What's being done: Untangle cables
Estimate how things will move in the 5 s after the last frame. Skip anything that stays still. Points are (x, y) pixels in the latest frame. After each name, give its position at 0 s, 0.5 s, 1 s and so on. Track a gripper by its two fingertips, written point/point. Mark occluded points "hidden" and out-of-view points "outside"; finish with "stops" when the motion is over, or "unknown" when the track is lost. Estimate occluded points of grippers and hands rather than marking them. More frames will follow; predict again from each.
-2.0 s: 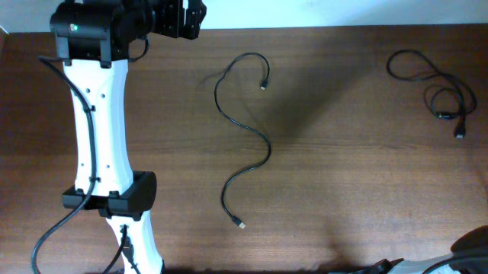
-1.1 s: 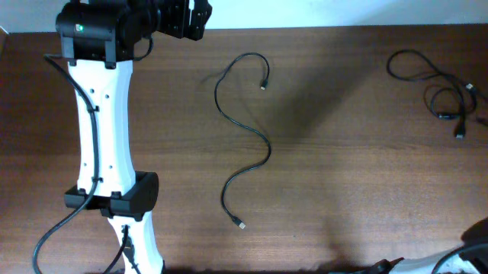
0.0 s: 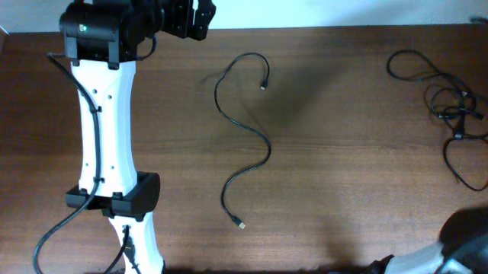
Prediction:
black USB cable with silver plug: (244, 139) (244, 139) (244, 139) (245, 140) (341, 105) (460, 61) (451, 84) (453, 122) (459, 133) (465, 145) (465, 145)
long thin black cable: (468, 141) (438, 142) stops
robot's left gripper: outside/(215, 10) (202, 77)/(230, 79) (202, 91)/(230, 94) (220, 96)/(248, 100) (274, 36)/(274, 36) outside (475, 35)/(475, 35) (476, 52)/outside outside outside outside
robot's right gripper: outside (438, 32)/outside (445, 34)/outside (443, 39)/outside outside outside outside outside outside (404, 95)/(434, 108) (391, 101)/(419, 94)

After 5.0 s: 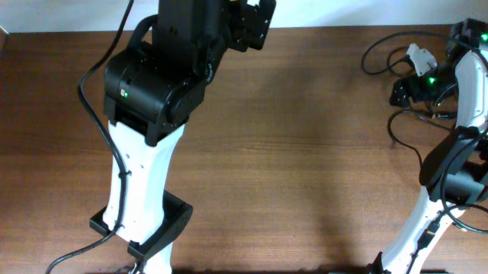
black USB cable with silver plug: (465, 145) (473, 175) hidden hidden (484, 160) (479, 160) (474, 163) (467, 178) (466, 178) (465, 175) (465, 168)
long thin black cable: (435, 142) (435, 142) (435, 142) (435, 142) (435, 142) (435, 142) (435, 142) (435, 142) (434, 139) (433, 134) (432, 125)
robot's left gripper: outside outside outside/(247, 5) outside outside outside outside outside outside outside outside
robot's right gripper: (391, 101)/(419, 94) (402, 111)/(412, 108) outside outside outside outside (458, 81)/outside (408, 135)/(445, 148) (387, 154)/(421, 157) (429, 111)/(429, 111) (423, 100)/(424, 100)

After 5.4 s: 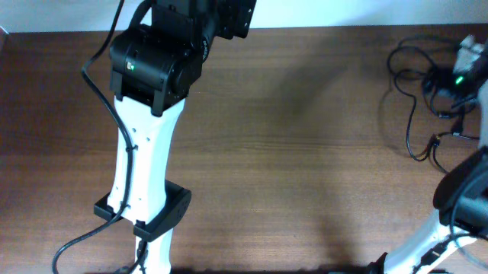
black USB cable with silver plug: (465, 163) (465, 163) (465, 163) (465, 163) (465, 163) (465, 163) (462, 156) (456, 140) (454, 130) (453, 125) (453, 125)
thick looped black cable: (436, 87) (436, 87) (436, 87) (436, 87) (436, 87) (436, 87) (429, 84) (409, 77) (406, 76) stops
long thin black cable: (432, 119) (432, 119) (432, 119) (432, 119) (432, 119) (432, 119) (423, 117) (401, 112) (396, 111) stops
robot's left gripper: outside outside/(239, 2) outside outside outside outside outside outside outside outside outside
robot's right gripper: (426, 83)/(464, 91) outside outside outside outside outside outside (418, 86)/(451, 87) (442, 7)/outside (439, 66)/outside (346, 174)/(376, 174)

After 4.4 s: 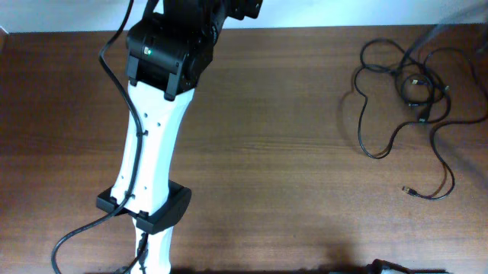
robot's left gripper: outside outside outside outside/(198, 3) outside (121, 40)/(191, 56) (97, 160)/(145, 154) (120, 171)/(161, 165) stops
robot's right gripper: outside (348, 170)/(381, 166) (359, 162)/(371, 178) (399, 174)/(406, 203) (400, 174)/(407, 204) (400, 174)/(407, 204) (401, 174)/(408, 204) (401, 174)/(408, 205) (401, 174)/(408, 205) (386, 162)/(397, 185) (372, 156)/(409, 163)

